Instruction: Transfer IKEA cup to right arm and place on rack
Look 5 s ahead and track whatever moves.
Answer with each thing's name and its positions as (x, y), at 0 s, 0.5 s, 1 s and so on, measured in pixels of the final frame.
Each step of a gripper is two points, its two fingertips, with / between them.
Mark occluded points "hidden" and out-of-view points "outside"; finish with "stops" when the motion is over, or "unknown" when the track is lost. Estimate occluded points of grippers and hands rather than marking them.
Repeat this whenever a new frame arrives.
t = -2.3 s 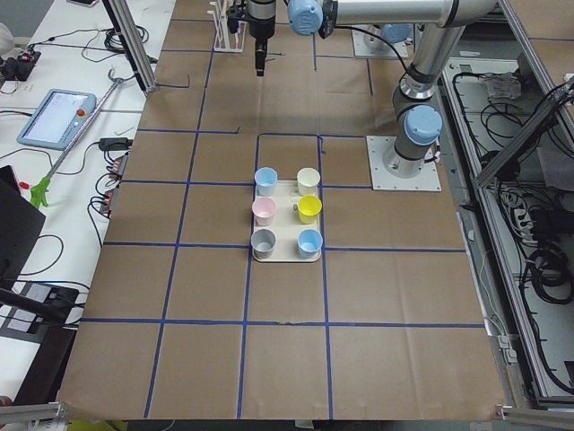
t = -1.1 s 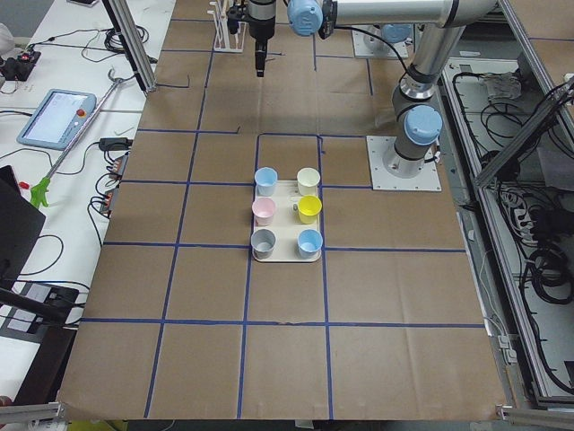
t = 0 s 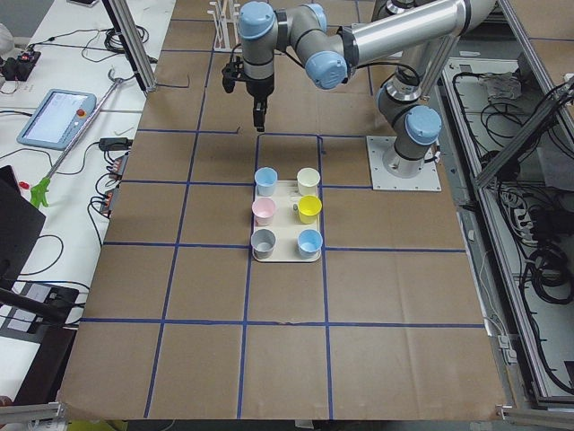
light blue cup: (265, 181) (265, 181) (265, 181) (265, 181) (266, 181) (267, 182) (264, 175) (257, 162) (238, 132) (219, 101) (202, 68)
robot's left gripper: (261, 131)/(264, 110) (263, 151)/(265, 129) (263, 169)/(265, 148) (264, 179)/(266, 158) (267, 181)/(269, 161) (269, 175)/(269, 171) (268, 170)/(268, 170) (261, 153)/(261, 152) (251, 132)/(251, 131) (219, 87)/(219, 87) (205, 58)/(206, 57)
robot's right gripper: outside outside outside outside outside/(253, 4) outside/(260, 11) stops

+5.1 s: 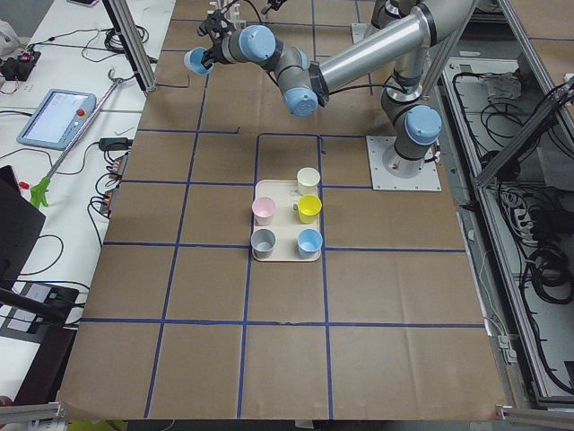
light blue cup: (198, 61) (212, 45) (226, 29) (229, 27) stops
robot's left gripper: (207, 55)/(207, 55) (221, 46)/(222, 45) (236, 30)/(237, 29) (242, 26)/(242, 26) stops
robot's right gripper: outside/(262, 14) outside/(258, 11) outside/(257, 12) outside/(258, 14) (244, 0)/(256, 19) (238, 3)/(251, 23) (231, 11)/(245, 30) (226, 18)/(240, 36) (225, 20)/(239, 38) stops

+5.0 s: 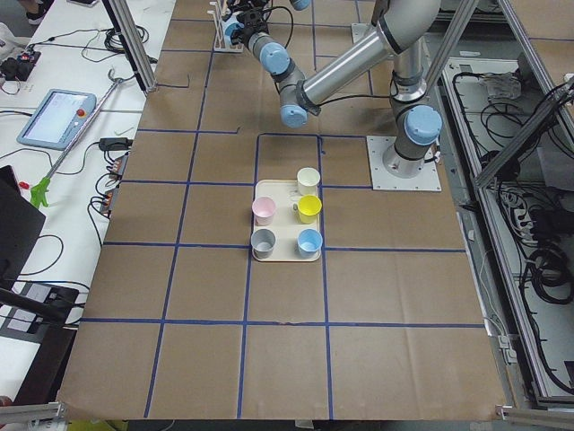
light blue cup: (231, 26) (228, 24) (225, 22) (216, 7) hidden hidden hidden (205, 6) (209, 15) (212, 21) (211, 21)
robot's left gripper: (239, 27)/(243, 25) (231, 32)/(250, 24) (226, 44)/(248, 32) (210, 58)/(230, 43) (193, 85)/(203, 64) (221, 88)/(225, 68) (264, 76)/(265, 58) (275, 82)/(276, 64) (292, 115)/(291, 95) (306, 144)/(305, 122) (308, 160)/(307, 138)
robot's right gripper: (225, 23)/(236, 36) (225, 22)/(236, 35) (218, 13)/(228, 27) outside outside outside outside (202, 4)/outside (205, 8)/outside (204, 5)/outside outside

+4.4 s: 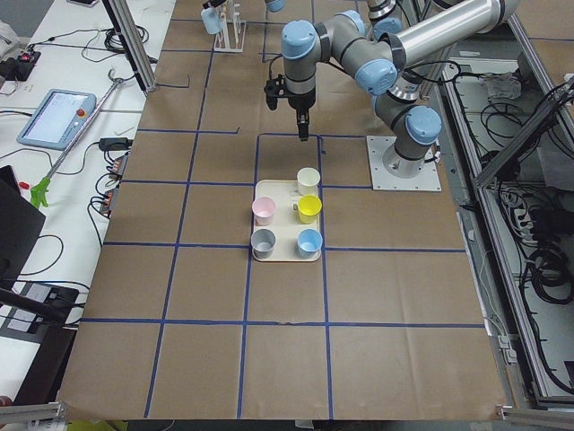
cream cup: (308, 181) (308, 181) (308, 181) (308, 181) (306, 182) (305, 183) (304, 183) (282, 157) (260, 131) (221, 93) (185, 56)
robot's left gripper: (304, 139)/(303, 117) (309, 154)/(308, 132) (311, 171)/(310, 150) (311, 177)/(311, 157) (309, 181)/(309, 162) (312, 180)/(312, 173) (306, 173)/(306, 172) (288, 147)/(288, 146) (265, 121)/(265, 120) (217, 83)/(217, 82) (195, 49)/(196, 49)
robot's right gripper: (205, 7)/outside outside outside outside outside outside stops

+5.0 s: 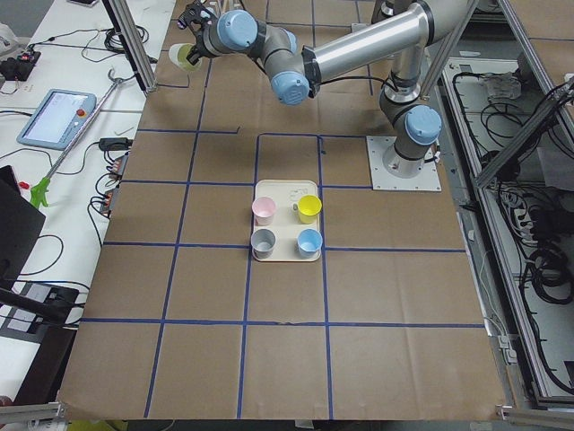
cream cup: (184, 57) (196, 45) (206, 37) (213, 32) (221, 27) (224, 24) stops
robot's left gripper: (195, 51)/(196, 50) (206, 40)/(207, 40) (223, 37)/(223, 37) (232, 30)/(232, 30) (234, 29)/(235, 29) (234, 29)/(235, 28) (234, 28)/(235, 28) (234, 28)/(235, 28) (234, 27)/(235, 27) (229, 27)/(236, 25) (221, 30)/(244, 25)
robot's right gripper: outside outside outside outside/(234, 10) (222, 5)/(235, 25) (219, 8)/(232, 28) (214, 12)/(228, 32) (214, 16)/(227, 34) (215, 18)/(226, 34) (214, 16)/(224, 31) (213, 15)/(223, 30)

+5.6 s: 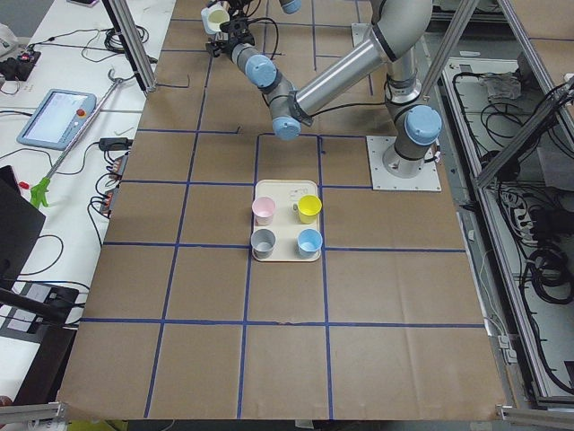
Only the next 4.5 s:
cream cup: (217, 17) hidden hidden hidden hidden hidden hidden hidden (216, 4) (216, 4)
robot's left gripper: (211, 40)/(235, 33) (193, 56)/(214, 45) (184, 93)/(197, 75) (228, 108)/(233, 90) (252, 91)/(254, 73) (255, 83)/(258, 65) (258, 81)/(261, 63) stops
robot's right gripper: (209, 9)/(218, 24) outside/(210, 2) outside outside outside outside outside outside stops

